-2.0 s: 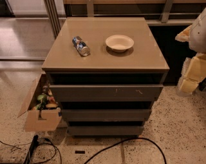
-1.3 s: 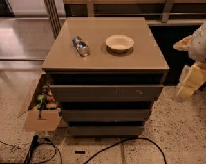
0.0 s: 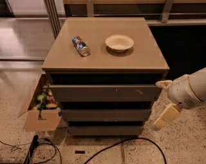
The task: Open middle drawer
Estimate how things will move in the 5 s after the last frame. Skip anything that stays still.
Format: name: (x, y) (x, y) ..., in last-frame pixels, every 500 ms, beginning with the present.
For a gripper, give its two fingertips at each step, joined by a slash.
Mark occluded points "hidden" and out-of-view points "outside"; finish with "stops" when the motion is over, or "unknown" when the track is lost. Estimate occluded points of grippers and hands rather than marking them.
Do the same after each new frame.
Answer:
robot gripper: (156, 84)/(154, 129) (151, 95)/(146, 136) (147, 105)/(140, 143) (145, 110)/(136, 145) (144, 107)/(132, 143) (142, 107)/(130, 143) (131, 104)/(120, 143) (125, 104)/(115, 141) (127, 103)/(117, 137) (131, 102)/(119, 132) (131, 102)/(119, 131)

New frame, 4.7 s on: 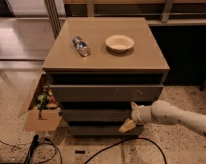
robot gripper: (131, 102)/(119, 131) (131, 102)/(119, 131) (129, 102)/(118, 131) (128, 103)/(117, 132) (128, 103)/(116, 132) (127, 103)/(115, 130) (125, 102)/(113, 127) (124, 102)/(113, 125) (122, 103)/(114, 120) (120, 106)/(115, 117) (119, 107)/(115, 116)

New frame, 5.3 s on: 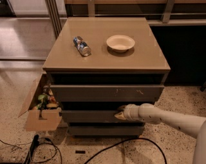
robot gripper: (118, 108)/(115, 116) (118, 108)/(115, 116) (118, 108)/(115, 116) (122, 104)/(115, 117) (123, 103)/(114, 119) (123, 108)/(119, 119) (123, 112)/(120, 119) stops

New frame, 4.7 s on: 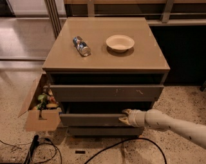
gray drawer: (106, 115) (105, 116) (105, 117) (105, 117) (105, 117) (105, 117) (105, 117) (105, 118) (105, 119) stops
robot gripper: (122, 111)/(119, 119) (123, 114)/(121, 121) (124, 117)/(122, 123) (124, 116)/(122, 123) (125, 115)/(122, 124) (128, 113)/(122, 127) (125, 116)/(122, 124) (125, 118)/(123, 124) (126, 119)/(124, 126) (126, 121)/(124, 128) (128, 119)/(124, 131)

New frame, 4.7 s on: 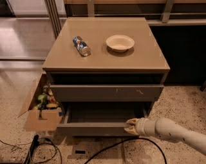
robot gripper: (127, 122)/(125, 129) (129, 118)/(123, 132) (131, 114)/(122, 136) (131, 113)/(122, 138) (128, 119)/(122, 137) (125, 124)/(122, 136) (125, 128)/(123, 139) (125, 128)/(123, 138) (126, 126)/(123, 137) (131, 117)/(123, 143) (132, 120)/(125, 142)

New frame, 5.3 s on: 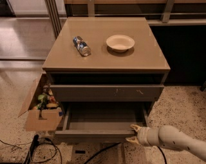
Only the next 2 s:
gray drawer: (105, 123) (105, 125) (105, 126) stops
robot gripper: (131, 126)/(126, 139) (130, 130)/(127, 142) (130, 134)/(128, 144) (131, 134)/(129, 150) (136, 125)/(130, 161)

